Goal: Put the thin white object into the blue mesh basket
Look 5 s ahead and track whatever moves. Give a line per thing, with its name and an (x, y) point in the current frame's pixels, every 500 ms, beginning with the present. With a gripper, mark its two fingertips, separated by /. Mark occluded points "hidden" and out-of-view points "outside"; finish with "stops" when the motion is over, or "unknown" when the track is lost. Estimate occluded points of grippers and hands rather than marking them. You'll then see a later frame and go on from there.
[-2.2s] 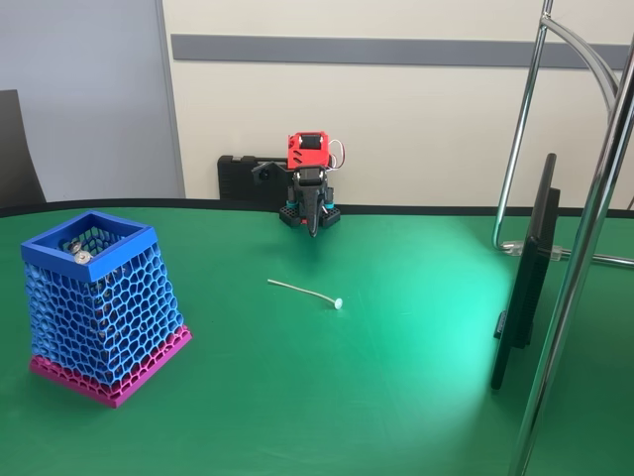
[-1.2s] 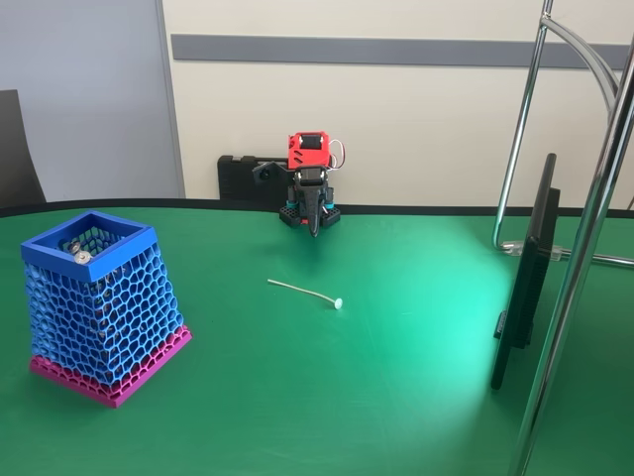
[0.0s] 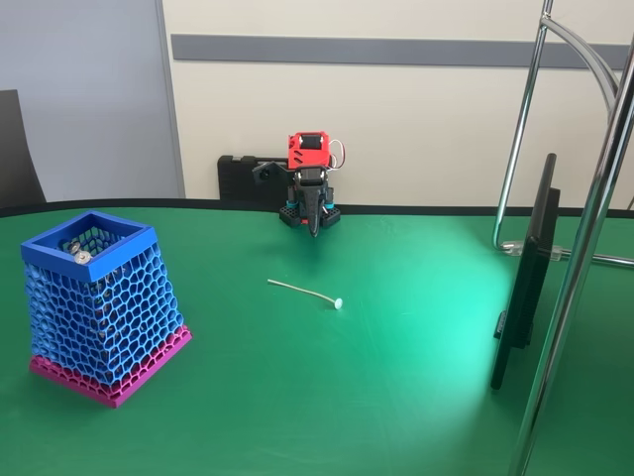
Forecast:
black robot gripper: (314, 236)/(315, 233) (317, 235)/(318, 232) (323, 240)/(325, 238) (324, 250)/(330, 248) (321, 269)/(333, 265) (322, 285)/(336, 280) (326, 298)/(341, 293) (329, 303)/(344, 296) (324, 304)/(340, 298) stops

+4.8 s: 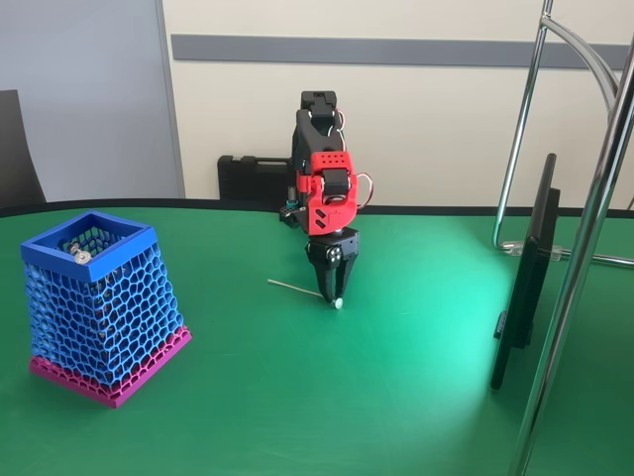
thin white wick with metal base: (306, 293) (305, 292) (306, 292) (308, 291) (307, 290) (303, 275) (255, 220) (203, 174) (166, 187) (129, 199) (105, 211)
black robot gripper: (329, 303)/(339, 298) (326, 302)/(335, 298) (328, 301)/(333, 298) (329, 300)/(333, 298) (330, 298)/(334, 296) (330, 279)/(335, 278) (288, 224)/(292, 222) (235, 176)/(240, 177) (191, 186)/(196, 189) (147, 196)/(151, 202) (121, 207)/(130, 217)

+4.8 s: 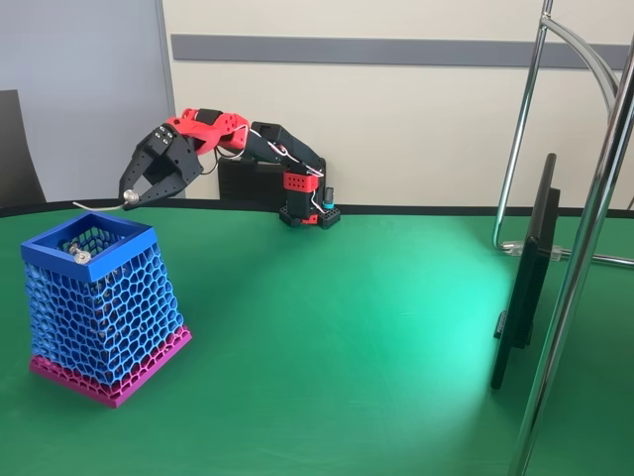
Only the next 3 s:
thin white wick with metal base: (107, 206) (101, 219) (97, 227) stops
black robot gripper: (121, 201)/(125, 209) (120, 216)/(137, 228) (147, 212)/(168, 225) (214, 181)/(226, 187) (281, 149)/(284, 149) (308, 167)/(309, 167) (309, 210)/(310, 207)

